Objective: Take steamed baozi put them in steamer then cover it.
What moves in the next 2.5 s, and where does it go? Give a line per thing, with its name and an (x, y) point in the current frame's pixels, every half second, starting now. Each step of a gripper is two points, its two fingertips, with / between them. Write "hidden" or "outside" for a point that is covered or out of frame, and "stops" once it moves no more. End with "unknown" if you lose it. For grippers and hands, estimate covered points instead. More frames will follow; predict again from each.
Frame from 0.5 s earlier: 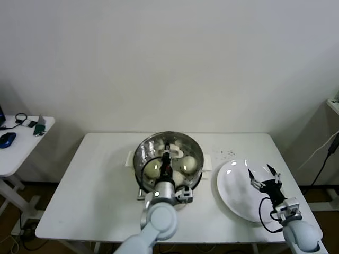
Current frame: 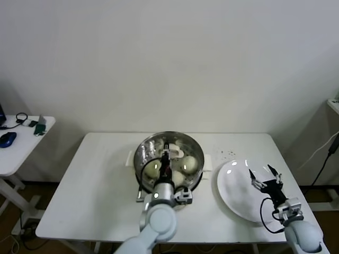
robot's left gripper: (167, 140)/(168, 145) (164, 135)/(168, 149) (150, 138)/(159, 153) (116, 142)/(136, 154) (79, 164)/(106, 167) (69, 183)/(95, 182)

